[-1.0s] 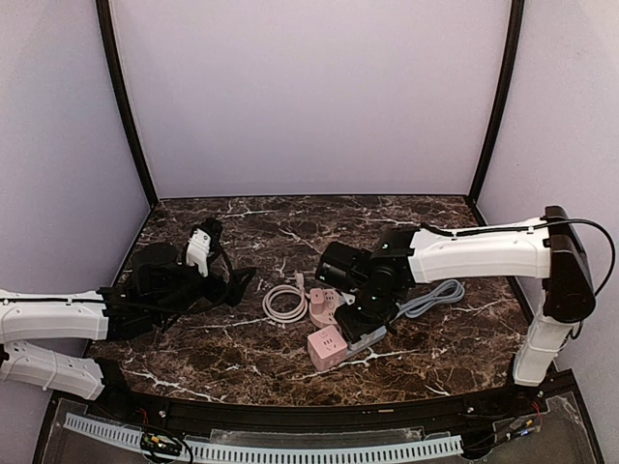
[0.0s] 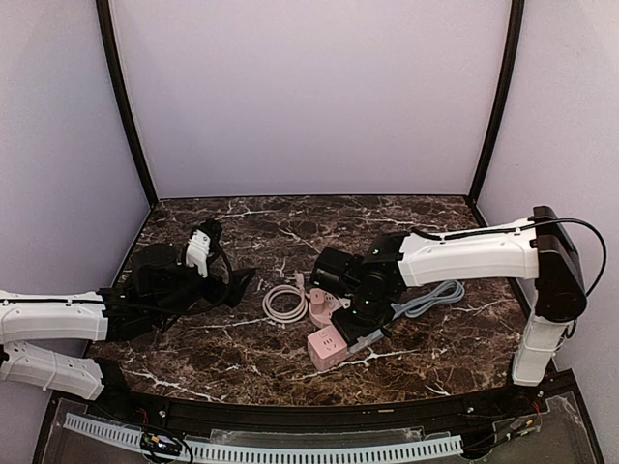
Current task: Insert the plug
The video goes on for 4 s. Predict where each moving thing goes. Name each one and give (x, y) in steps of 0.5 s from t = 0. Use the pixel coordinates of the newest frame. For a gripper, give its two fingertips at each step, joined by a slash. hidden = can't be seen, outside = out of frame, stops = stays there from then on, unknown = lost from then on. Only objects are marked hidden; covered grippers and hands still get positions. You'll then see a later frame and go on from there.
pink cube socket: (327, 347) (327, 347) (337, 335) stops
blue power strip with cable: (354, 344) (354, 344) (363, 333) stops
robot's left gripper: (220, 251)/(254, 270) (220, 251)/(254, 270) (220, 251)/(254, 270) (220, 251)/(253, 269) (209, 249)/(245, 264) (138, 240)/(176, 240) (126, 253)/(162, 252) stops
robot's right gripper: (347, 339)/(369, 326) (348, 337)/(370, 325) (358, 326)/(384, 312) (356, 316)/(389, 300) (385, 273)/(426, 267) (438, 237)/(476, 242) (461, 248)/(496, 253) (461, 239)/(495, 242) (456, 244)/(489, 242)

